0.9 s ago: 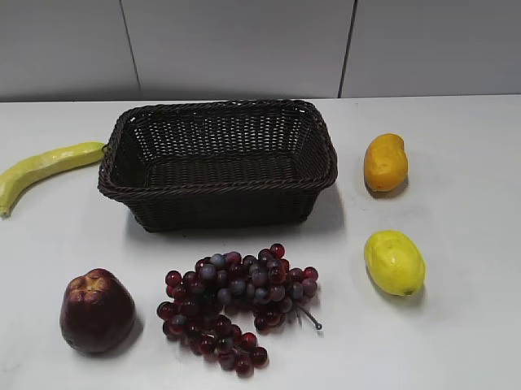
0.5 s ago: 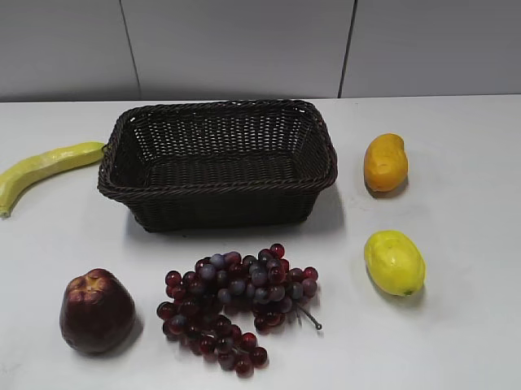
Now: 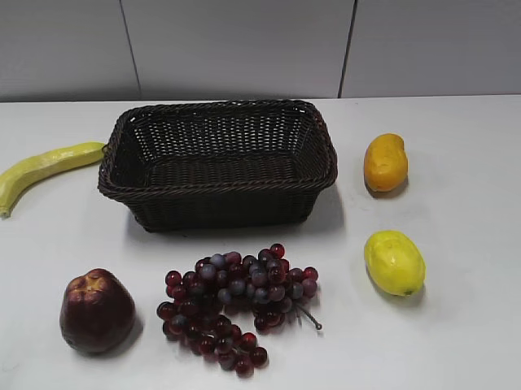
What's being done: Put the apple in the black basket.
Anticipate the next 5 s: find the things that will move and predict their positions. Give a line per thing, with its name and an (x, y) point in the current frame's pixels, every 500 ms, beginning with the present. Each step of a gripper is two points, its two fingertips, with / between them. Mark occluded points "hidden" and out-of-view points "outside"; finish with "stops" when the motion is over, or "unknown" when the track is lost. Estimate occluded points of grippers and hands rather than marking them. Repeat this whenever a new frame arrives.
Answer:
dark red apple: (98, 311) (98, 311) (98, 311) (98, 311) (98, 311) (97, 311) (69, 319) (87, 163) (158, 145) (225, 128) (223, 147)
robot's left gripper: outside outside outside/(4, 254) (49, 262)/(97, 288) (70, 285)/(114, 311) (74, 294)/(111, 317) (53, 297)/(87, 323) (56, 133)/(95, 159) (163, 59)/(197, 80) (211, 112)/(238, 131) (209, 146)/(237, 164)

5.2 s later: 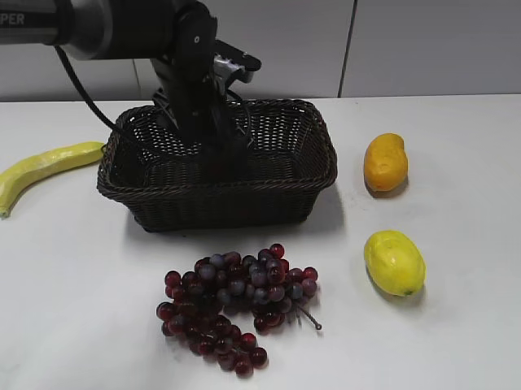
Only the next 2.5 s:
robot's left gripper: (201, 147)/(237, 170) (141, 61)/(183, 78) outside/(41, 115) outside outside outside

